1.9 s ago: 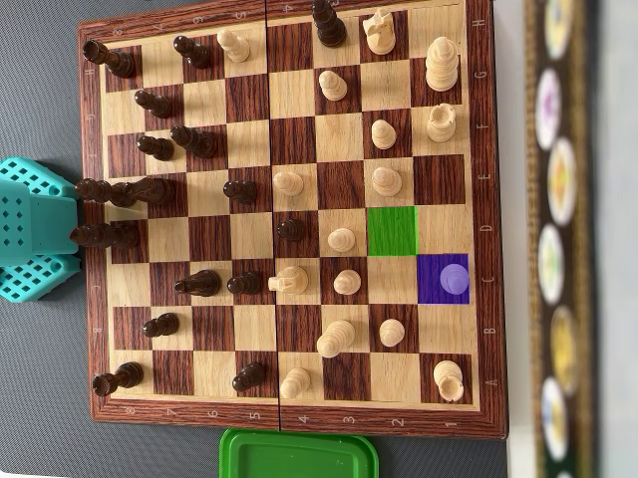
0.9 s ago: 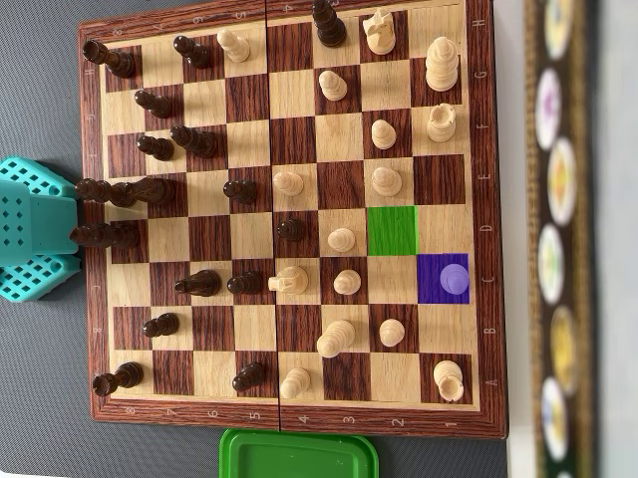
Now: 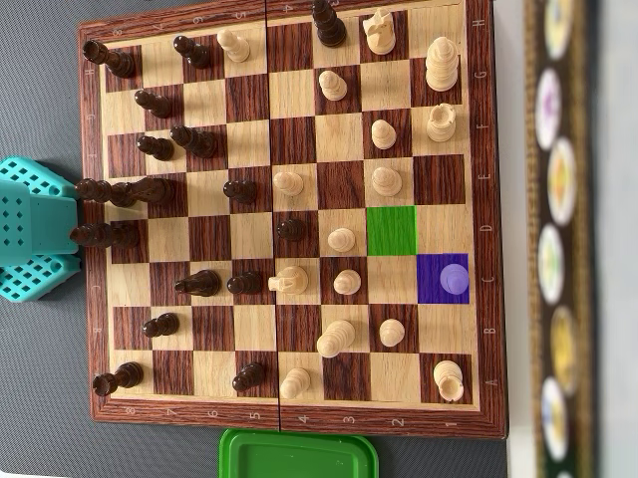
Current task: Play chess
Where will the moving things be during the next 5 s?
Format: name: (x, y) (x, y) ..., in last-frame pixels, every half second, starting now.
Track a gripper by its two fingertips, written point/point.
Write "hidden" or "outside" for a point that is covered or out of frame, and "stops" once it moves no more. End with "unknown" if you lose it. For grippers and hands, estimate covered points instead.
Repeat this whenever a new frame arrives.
teal robot gripper: outside outside outside outside outside (46, 182)/(54, 228) (98, 187)/(107, 230) (160, 189)/(170, 235) (245, 206)/(252, 253) (312, 223)/(317, 270) (366, 240)/(370, 287)

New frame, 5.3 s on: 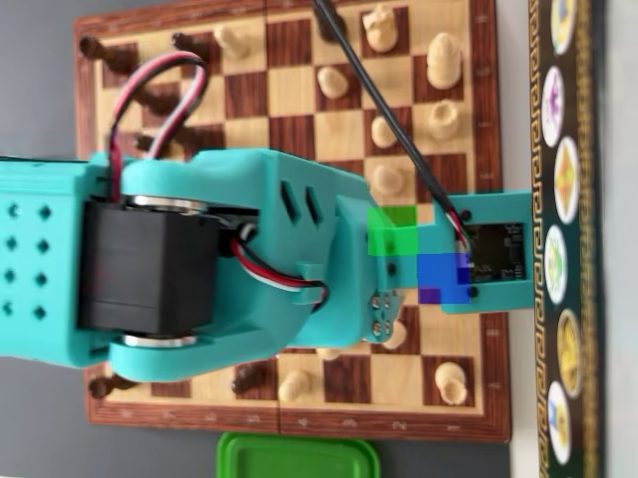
teal robot gripper: (399, 250)/(402, 297) (415, 254)/(416, 300) (441, 266)/(442, 312) (447, 273)/(447, 317) (455, 275)/(454, 319) (462, 275)/(461, 320) (470, 275)/(470, 320) (469, 257)/(471, 301) (469, 271)/(471, 301) (471, 277)/(472, 304) (467, 280)/(468, 307)

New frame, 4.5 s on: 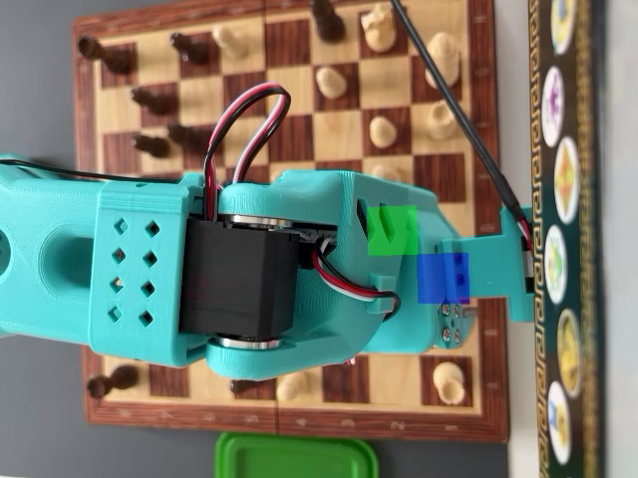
teal robot gripper: (471, 277)/(472, 304) (467, 280)/(468, 307) (464, 284)/(465, 310) (448, 283)/(448, 309) (416, 281)/(416, 308) (389, 256)/(391, 283) (390, 217)/(393, 244) (394, 207)/(398, 234) (400, 205)/(404, 231) (399, 217)/(402, 244) (398, 221)/(401, 248)

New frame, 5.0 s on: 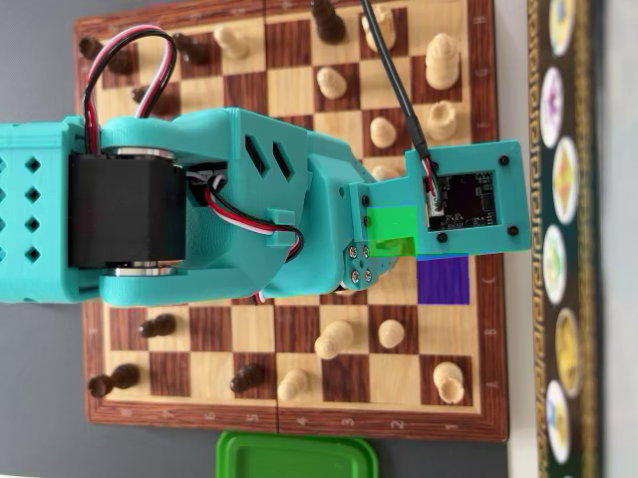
teal robot gripper: (398, 221)/(401, 248) (398, 216)/(401, 249) (397, 206)/(401, 247) (396, 192)/(402, 240) (396, 187)/(403, 243) (394, 191)/(401, 253) (350, 218)/(354, 285) (277, 261)/(277, 331) (180, 261)/(179, 340) (82, 212)/(90, 301) outside

